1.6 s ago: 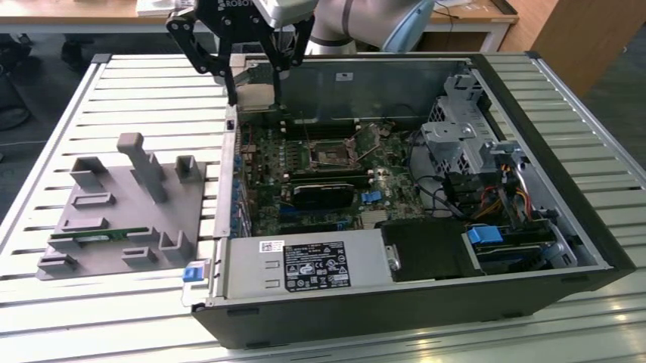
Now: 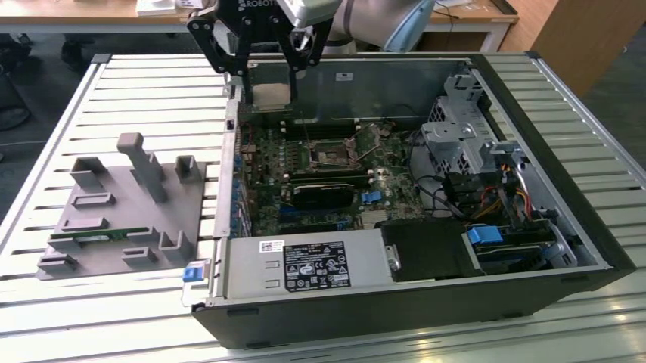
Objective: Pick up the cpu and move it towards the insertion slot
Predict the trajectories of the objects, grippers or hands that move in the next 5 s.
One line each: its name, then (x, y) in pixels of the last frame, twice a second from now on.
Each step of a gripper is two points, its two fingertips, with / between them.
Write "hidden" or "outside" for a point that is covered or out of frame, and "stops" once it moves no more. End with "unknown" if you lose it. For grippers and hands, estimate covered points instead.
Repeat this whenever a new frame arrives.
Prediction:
silver square CPU: (272, 97) (278, 96) (284, 95) (290, 94) (296, 92) (301, 89) (304, 88) (307, 88) stops
gripper: (291, 95)/(253, 98) (297, 94)/(259, 98) (303, 94)/(266, 97) (309, 93)/(272, 96) (314, 89)/(278, 92) (318, 86)/(283, 89) (322, 85)/(286, 88) (325, 85)/(290, 88) stops

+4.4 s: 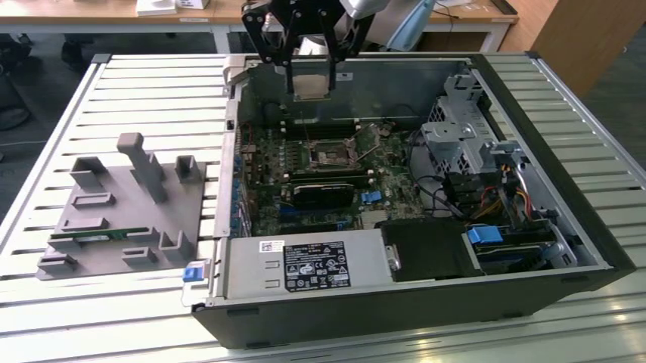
silver square CPU: (311, 88) (312, 88) (313, 88) (316, 86) (320, 85) (325, 83) (329, 81) (332, 79) (336, 77) (340, 76) (343, 74)
gripper: (328, 85)/(293, 88) (329, 85)/(294, 88) (329, 85)/(294, 88) (332, 85)/(297, 88) (336, 83)/(301, 86) (340, 82)/(306, 84) (344, 79)/(311, 82) (348, 78)/(314, 81) (352, 76)/(318, 79) (355, 74)/(322, 77) (358, 72)/(325, 74)

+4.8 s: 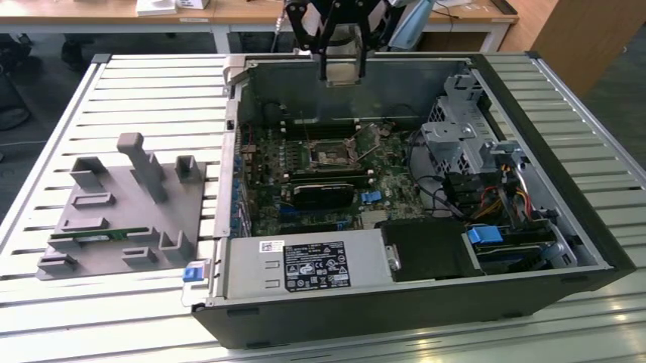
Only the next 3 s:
silver square CPU: (342, 75) (344, 72) (346, 70) (348, 67) stops
gripper: (357, 73)/(324, 75) (359, 69)/(327, 72) (361, 67)/(329, 69) (363, 65)/(331, 67) stops

